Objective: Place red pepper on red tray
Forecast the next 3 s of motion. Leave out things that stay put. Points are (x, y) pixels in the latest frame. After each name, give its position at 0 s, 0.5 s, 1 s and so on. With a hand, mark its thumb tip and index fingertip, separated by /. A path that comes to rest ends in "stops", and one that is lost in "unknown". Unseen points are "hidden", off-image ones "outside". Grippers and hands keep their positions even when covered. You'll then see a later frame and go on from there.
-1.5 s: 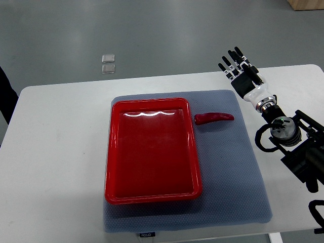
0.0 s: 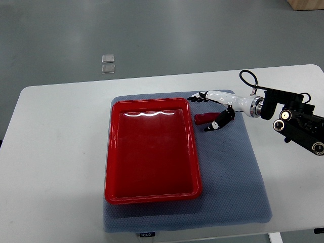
red pepper: (214, 118) (214, 118) (214, 115) (213, 90) (153, 110) (142, 136) (144, 141)
black and white robot hand: (205, 130)/(188, 99) (208, 129)/(194, 107) (208, 122)/(198, 108) (209, 96)/(198, 85) (149, 117)/(139, 106) (137, 143)/(127, 134) (142, 123)/(128, 94)

